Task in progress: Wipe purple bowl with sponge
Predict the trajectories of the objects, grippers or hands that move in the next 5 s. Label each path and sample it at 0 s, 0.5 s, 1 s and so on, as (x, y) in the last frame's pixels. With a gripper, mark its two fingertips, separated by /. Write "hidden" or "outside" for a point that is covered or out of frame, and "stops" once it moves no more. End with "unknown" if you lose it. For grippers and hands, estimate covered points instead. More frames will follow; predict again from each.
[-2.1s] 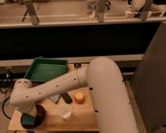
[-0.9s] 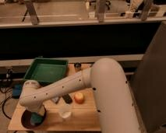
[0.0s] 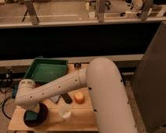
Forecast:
green sponge: (31, 115) (31, 117) (35, 119) (38, 118) (35, 115) (32, 115) (31, 117) (36, 118) (37, 116) (35, 114) (33, 116)
robot's right gripper: (29, 111)/(28, 110) (28, 113)/(27, 113) (32, 115)/(31, 114) (36, 114)/(35, 113) (34, 111)/(33, 110) (28, 110)/(26, 110) (27, 113)/(26, 113) (33, 114)/(32, 114) (35, 111)/(34, 111) (32, 109)/(31, 109) (28, 111)/(27, 111)

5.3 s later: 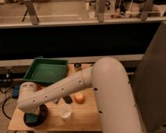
green sponge: (32, 117) (37, 117) (40, 113) (36, 111) (33, 115) (37, 117) (40, 115) (38, 113) (35, 112) (34, 114) (37, 117)
robot's right gripper: (28, 113)/(27, 113) (34, 113)/(32, 113) (37, 109)/(36, 108) (33, 107)/(31, 106) (29, 111)/(28, 110) (34, 113)/(33, 113) (38, 111)/(37, 111) (36, 107)/(35, 106) (33, 107)/(32, 107) (32, 109)/(31, 109) (34, 113)/(32, 113)

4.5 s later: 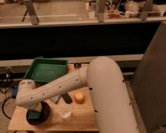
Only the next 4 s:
green sponge: (34, 114) (37, 117) (40, 115) (38, 114) (37, 114) (36, 112) (37, 108) (38, 106) (38, 105)
robot's right gripper: (32, 109)/(31, 109) (34, 113)/(32, 113) (37, 111)/(36, 110) (37, 108)/(36, 108) (33, 108)/(31, 108) (33, 109)/(32, 108) (35, 104)/(34, 104) (36, 102)/(35, 102) (36, 102)/(35, 102)

